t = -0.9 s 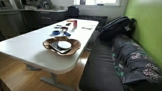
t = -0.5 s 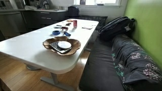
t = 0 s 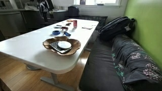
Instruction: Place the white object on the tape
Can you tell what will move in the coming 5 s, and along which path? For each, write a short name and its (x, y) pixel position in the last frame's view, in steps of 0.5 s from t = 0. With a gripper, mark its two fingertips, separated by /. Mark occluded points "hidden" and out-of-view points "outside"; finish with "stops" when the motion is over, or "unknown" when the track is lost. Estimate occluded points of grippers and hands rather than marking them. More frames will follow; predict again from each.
white round lid: (65, 45) (65, 45) (65, 45) (64, 45) (64, 45) (64, 46) (63, 44) (57, 40) (51, 37) (46, 33) (47, 27)
gripper: (52, 19)/(47, 22) (64, 31)/(59, 35) (68, 32)/(63, 34) (68, 37)/(64, 37) (69, 42)/(66, 43) (67, 44)/(65, 45) (66, 42)/(66, 42) (64, 34)/(63, 34) (53, 30)/(52, 30) (48, 31)/(47, 31) (48, 25)/(47, 26)

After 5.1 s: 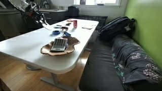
white round lid: (47, 27) (50, 25) (52, 24) (53, 26) (55, 27) (56, 29) (57, 29) (56, 29) (56, 29) (56, 29) (56, 30)
gripper: (48, 24)/(47, 25) (51, 23)/(50, 24) (51, 22)/(51, 23) (53, 24)/(52, 25) (54, 25)/(54, 26) (56, 27)/(56, 28) (56, 27)/(56, 28) (56, 27)/(56, 28) (56, 27)/(56, 27) (56, 27)/(56, 28) (56, 27)/(55, 29)

